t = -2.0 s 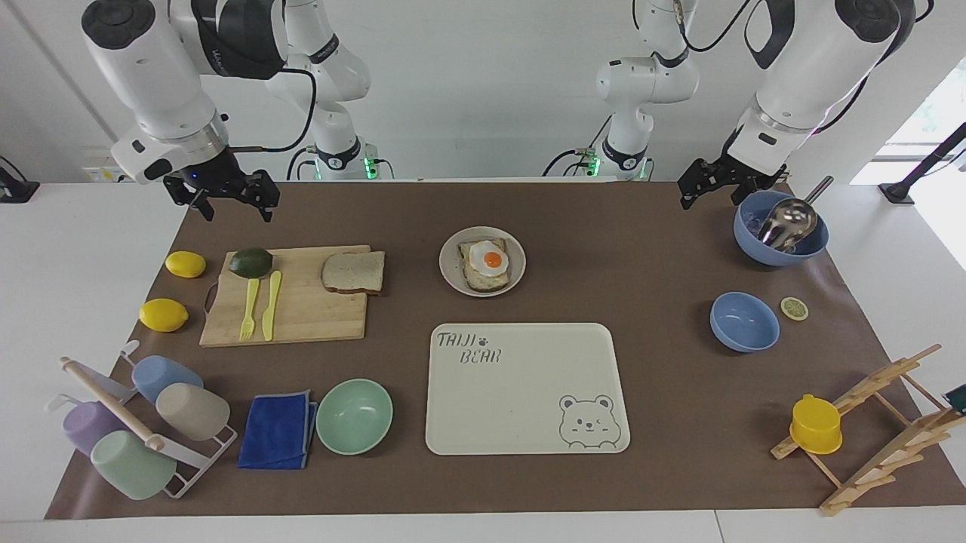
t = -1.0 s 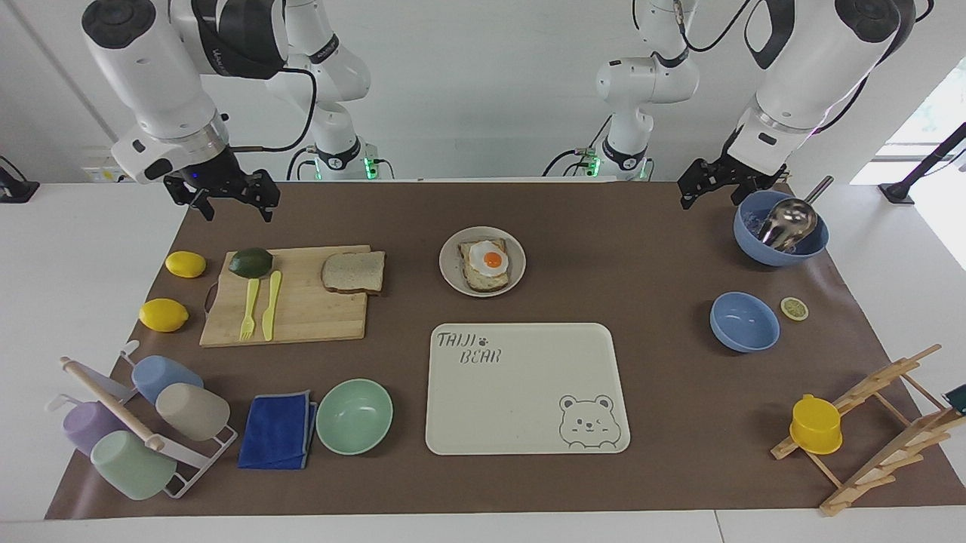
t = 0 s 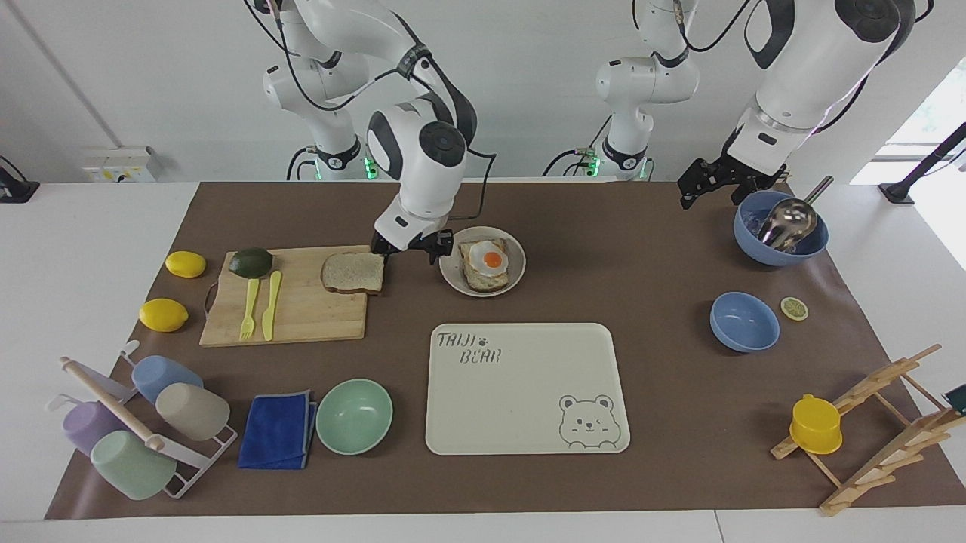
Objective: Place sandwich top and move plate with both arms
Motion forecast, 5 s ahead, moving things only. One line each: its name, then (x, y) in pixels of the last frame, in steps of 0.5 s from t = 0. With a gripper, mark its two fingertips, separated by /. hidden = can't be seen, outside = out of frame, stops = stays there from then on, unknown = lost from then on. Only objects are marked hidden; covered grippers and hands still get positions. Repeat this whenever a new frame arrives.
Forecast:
plain bread slice: (353, 271) (353, 271) (353, 271) (353, 271) (352, 272) (353, 274) (383, 265) (452, 247) (482, 249) (486, 257) (486, 259)
robot's right gripper: (385, 261)/(428, 262) (376, 273)/(414, 278) (358, 267)/(394, 273) (353, 262)/(388, 268) (350, 262)/(382, 267) (368, 265)/(375, 266) (420, 241)/(423, 242) (488, 216)/(491, 216) (497, 236)/(500, 236) (504, 239)/(521, 239) (462, 258)/(504, 261)

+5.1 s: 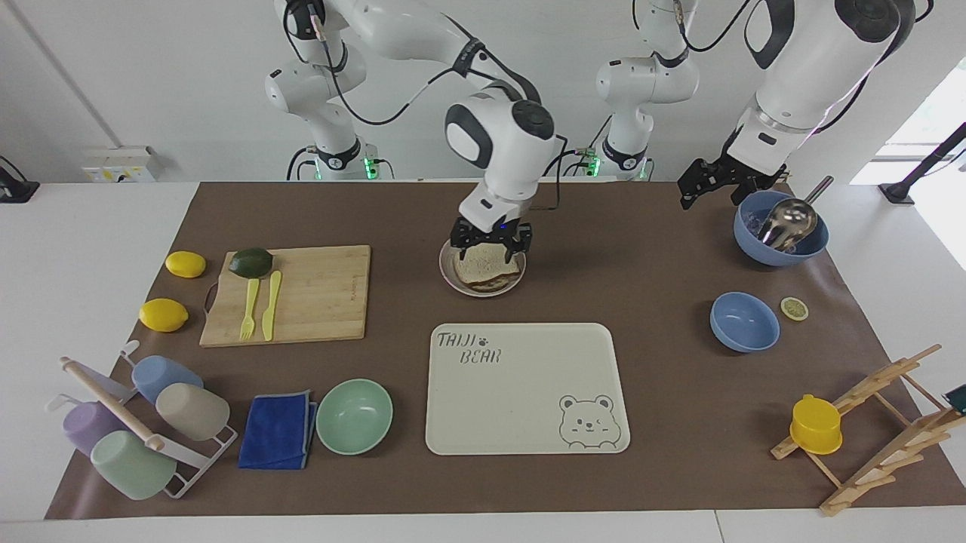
plain bread slice: (486, 259) (486, 259) (486, 259) (486, 259) (486, 259) (486, 259) (485, 259) (483, 260) (484, 265) (502, 283) (530, 336)
round beige plate: (483, 261) (483, 261) (483, 261) (483, 261) (483, 261) (483, 261) (483, 261) (482, 261) (484, 264) (503, 280) (531, 331)
bread slice with fried egg: (485, 264) (485, 264) (485, 264) (485, 264) (485, 264) (485, 264) (485, 264) (484, 264) (486, 267) (505, 283) (533, 334)
robot's left gripper: (687, 205)/(733, 200) (621, 214)/(665, 212) (557, 231)/(595, 227) (525, 244)/(557, 238) (515, 254)/(540, 249) (512, 251)/(532, 248) (512, 252)/(527, 250) (517, 252)/(519, 251) (520, 252)/(521, 252) (570, 285)/(572, 285) (579, 348)/(581, 348)
robot's right gripper: (416, 265)/(461, 269) (265, 215)/(316, 223) (230, 194)/(283, 201) (203, 197)/(257, 201) (193, 196)/(247, 199) stops

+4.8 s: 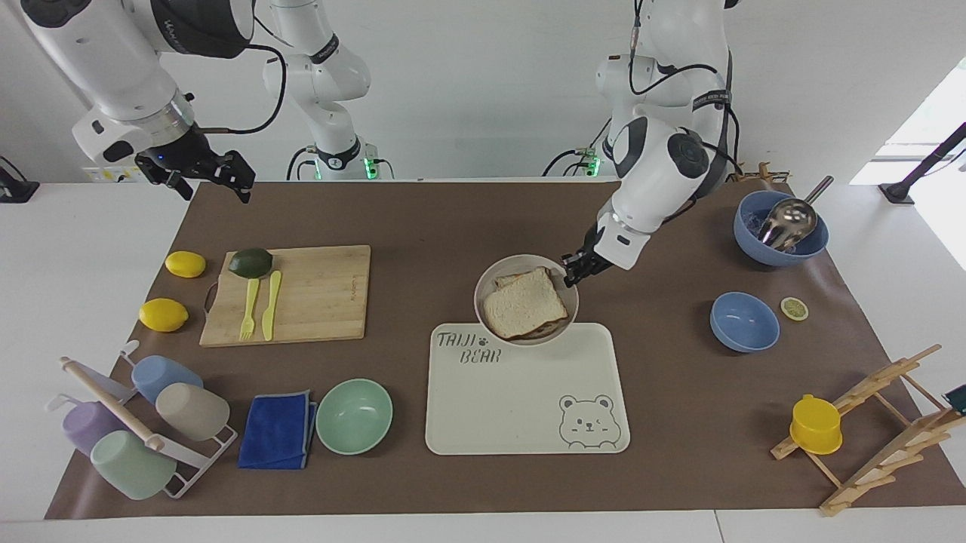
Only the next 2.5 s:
plain bread slice: (525, 305) (536, 383) (534, 392) stops
round beige plate: (527, 300) (538, 377) (534, 386) stops
bread slice with fried egg: (528, 303) (539, 380) (536, 389) stops
robot's left gripper: (580, 327)/(581, 327) (581, 361)/(583, 360) (577, 361)/(593, 356) (655, 311)/(694, 301) (692, 229)/(738, 222) (674, 220)/(718, 214)

